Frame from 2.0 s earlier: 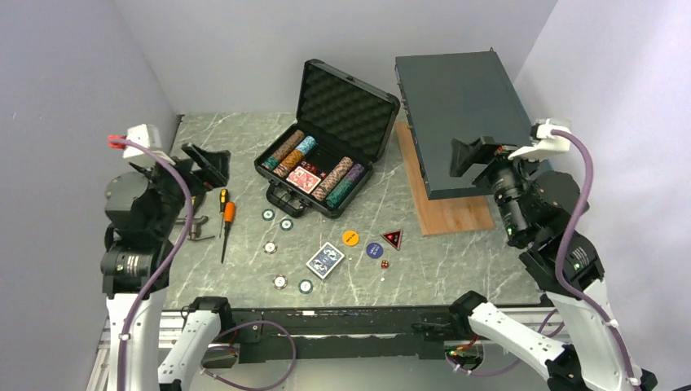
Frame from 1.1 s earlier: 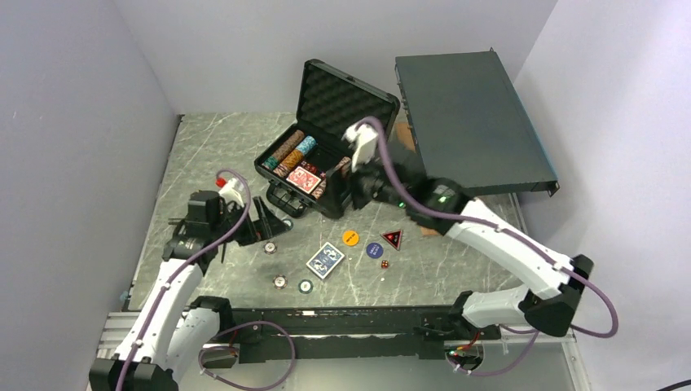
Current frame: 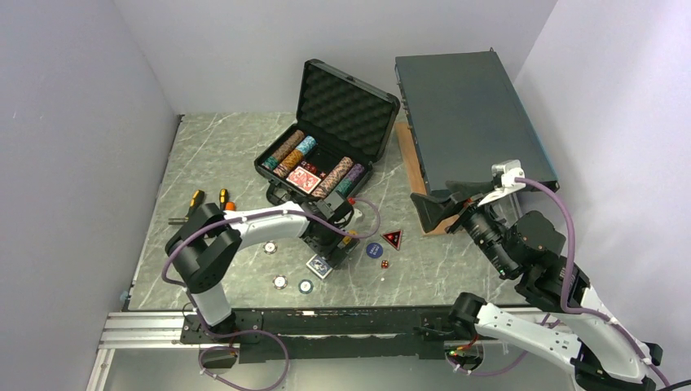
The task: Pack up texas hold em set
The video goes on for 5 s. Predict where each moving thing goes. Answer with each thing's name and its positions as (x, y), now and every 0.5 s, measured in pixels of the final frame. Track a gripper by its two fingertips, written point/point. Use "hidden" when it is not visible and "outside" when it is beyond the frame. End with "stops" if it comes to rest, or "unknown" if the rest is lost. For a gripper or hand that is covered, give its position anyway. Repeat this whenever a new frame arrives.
blue card deck: (325, 260) (322, 258) (308, 201) (308, 161) (328, 149) (327, 156) (329, 157) (329, 157) (325, 159) stops
robot's left gripper: (316, 247)/(336, 266) (318, 252)/(332, 265) (301, 211)/(320, 215) (305, 155)/(316, 139) (320, 154)/(328, 137) (318, 162)/(327, 146) (321, 161)/(330, 146) (320, 162)/(328, 147) (315, 163)/(325, 148) stops
robot's right gripper: (413, 192)/(445, 180) (408, 194)/(441, 183) (406, 197)/(439, 186) (413, 199)/(446, 188) (420, 201)/(454, 191) stops

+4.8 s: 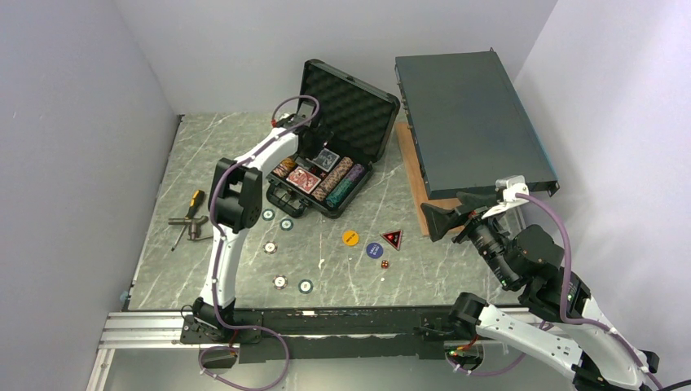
robot's left gripper: (313, 164)/(328, 143) (327, 141)/(332, 137) (330, 157)/(332, 155) (318, 156)/(332, 147) (357, 252)/(374, 267) (375, 253)/(389, 259) (377, 263)/(389, 266) (381, 260)/(389, 263) (383, 261)/(388, 263) (349, 229)/(349, 229) (320, 158)/(320, 158)
robot's right gripper: (423, 202)/(457, 192) (421, 202)/(454, 192) (417, 202)/(451, 191) (411, 201)/(446, 191) (430, 200)/(465, 195) (439, 202)/(473, 199) stops

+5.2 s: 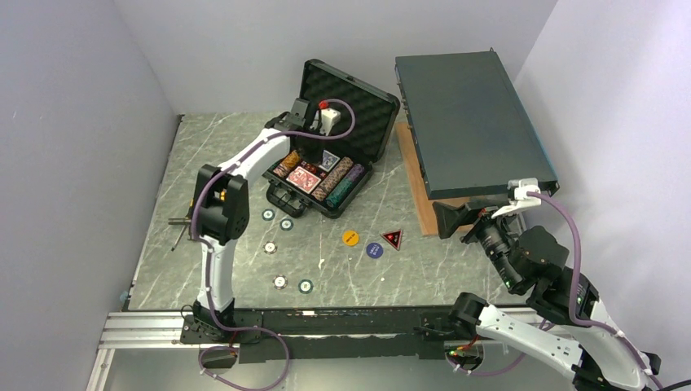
robot's left gripper: (320, 161)/(320, 161) (321, 165)/(322, 165) (320, 168)/(321, 169) (319, 168)/(322, 170) (317, 168)/(323, 171) (317, 167)/(322, 170) (317, 169)/(319, 170) (315, 173)/(317, 174) (315, 163)/(319, 165) (274, 196)/(299, 196) (275, 244)/(296, 235)
robot's right gripper: (435, 201)/(470, 196) (429, 200)/(464, 195) (428, 200)/(463, 196) (427, 200)/(462, 196) (423, 201)/(459, 196) (422, 202)/(457, 196) (422, 203)/(457, 197) (422, 202)/(456, 197) (422, 202)/(456, 197) (417, 203)/(452, 196) (374, 214)/(407, 200)

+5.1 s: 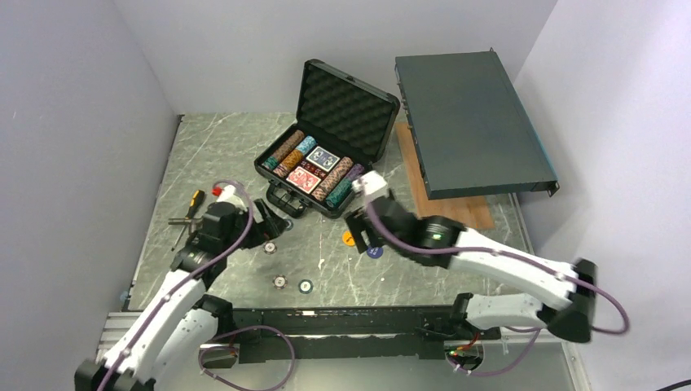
red and black triangular button: hidden hidden (392, 239) (366, 246) (340, 254) stops
blue round button: (374, 249) (374, 249) (373, 250) (369, 256) (365, 262) stops
yellow round button: (350, 238) (350, 238) (349, 237) (343, 233) (337, 229) hidden hidden hidden hidden hidden hidden
robot's left gripper: (264, 231)/(287, 222) (237, 224)/(263, 215) (234, 223)/(262, 217) (244, 228)/(270, 223) (304, 254)/(328, 261) (321, 255)/(351, 250) (324, 269)/(348, 251) (328, 262)/(348, 245) (327, 263)/(345, 248) stops
robot's right gripper: (356, 231)/(379, 216) (402, 228)/(407, 226) (400, 233)/(402, 232) (341, 242)/(348, 237) (352, 209)/(385, 195) (392, 200)/(427, 190) (405, 204)/(440, 196) (410, 208)/(445, 199) stops

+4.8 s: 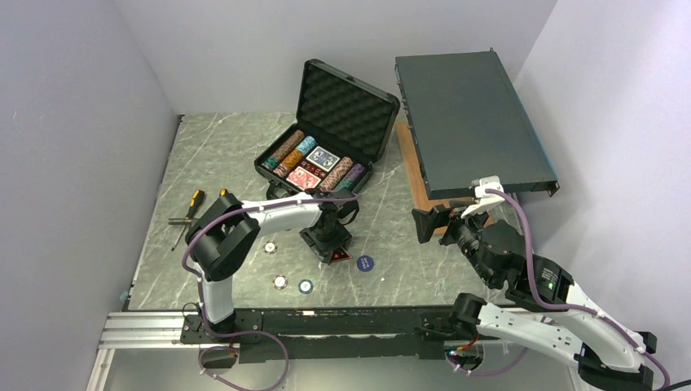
red and black triangular button: (338, 254) (333, 254) (323, 203) (321, 172) (321, 159) stops
robot's left gripper: (328, 262)/(343, 250) (322, 259)/(337, 249) (316, 208)/(329, 195) (310, 166)/(320, 154) (314, 165)/(324, 153) (312, 166)/(325, 145) (291, 163)/(312, 146) (325, 211)/(346, 224) (363, 251)/(382, 266) (361, 255)/(378, 268) (360, 256)/(375, 269)

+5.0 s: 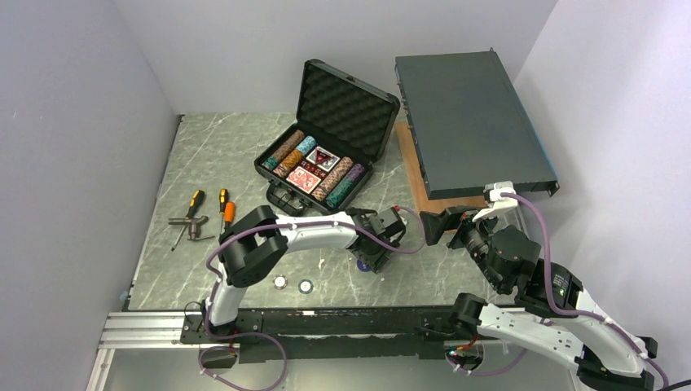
blue round button: (365, 262) (365, 262) (362, 264) (352, 238) (320, 176) (315, 171) (314, 175) (312, 180) stops
robot's left gripper: (360, 256)/(375, 269) (362, 258)/(373, 268) (360, 258)/(369, 267) (349, 233)/(360, 241) (317, 171)/(329, 175) (314, 165)/(326, 167) (314, 175)/(325, 177) (311, 178)/(321, 180) (305, 180)/(320, 183) (305, 187)/(323, 190) (314, 241)/(340, 243)

